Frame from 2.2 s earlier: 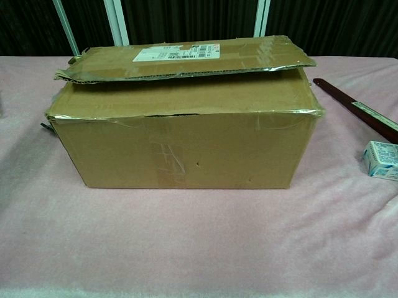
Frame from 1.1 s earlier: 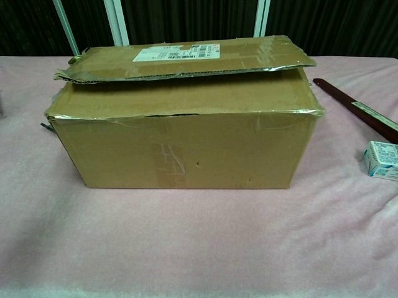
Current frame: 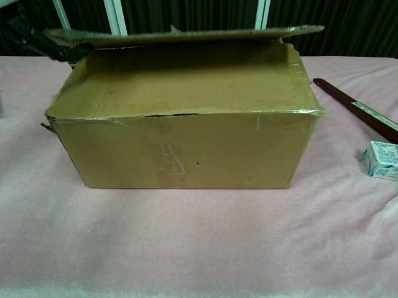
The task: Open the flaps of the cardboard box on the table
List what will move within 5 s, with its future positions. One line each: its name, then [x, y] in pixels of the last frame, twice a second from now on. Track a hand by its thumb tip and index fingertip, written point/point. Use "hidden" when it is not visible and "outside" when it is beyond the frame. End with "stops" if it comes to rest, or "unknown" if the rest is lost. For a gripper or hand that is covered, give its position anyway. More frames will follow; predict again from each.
brown cardboard box: [185, 110] [185, 102] [185, 106] [185, 114] [185, 114] [185, 114] [185, 114] [185, 111] [185, 104] [184, 97] [179, 96]
right robot hand: outside outside outside outside [349, 2]/[340, 0] [249, 22]/[239, 8] [234, 39]/[226, 31] [227, 43]/[226, 37] [203, 26]/[207, 16] outside outside

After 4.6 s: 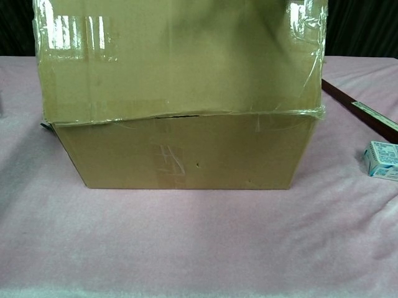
brown cardboard box: [183, 96] [178, 96] [180, 96] [181, 113] [182, 137] [182, 136] [182, 136] [182, 136] [181, 137] [176, 135] [172, 131]
left robot hand: outside outside outside outside outside outside [52, 42]/[78, 1] [129, 32]/[153, 31] [187, 50]/[202, 80] [179, 35]/[189, 71] outside

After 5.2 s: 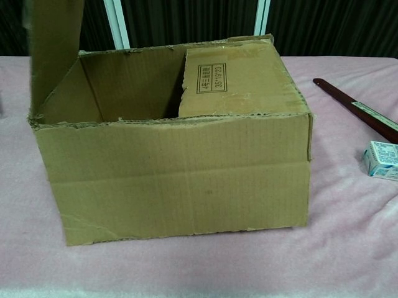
brown cardboard box: [171, 129] [167, 130] [167, 136] [168, 137] [168, 137] [168, 137] [168, 137] [169, 137] [173, 136] [174, 131] [174, 127]
right robot hand: outside outside outside outside [338, 7]/[325, 4] [193, 32]/[170, 34] [175, 82]/[165, 92] [179, 88]/[174, 99] [197, 57]/[192, 68] [214, 22]/[207, 31] [231, 3]/[224, 14]

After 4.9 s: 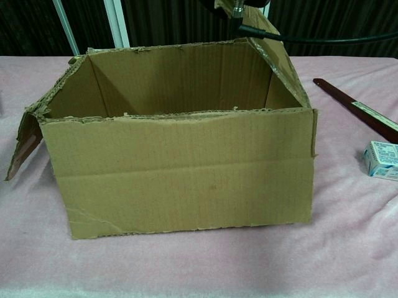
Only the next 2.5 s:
brown cardboard box: [174, 128] [174, 124] [175, 123] [178, 124] [183, 127] [180, 130]

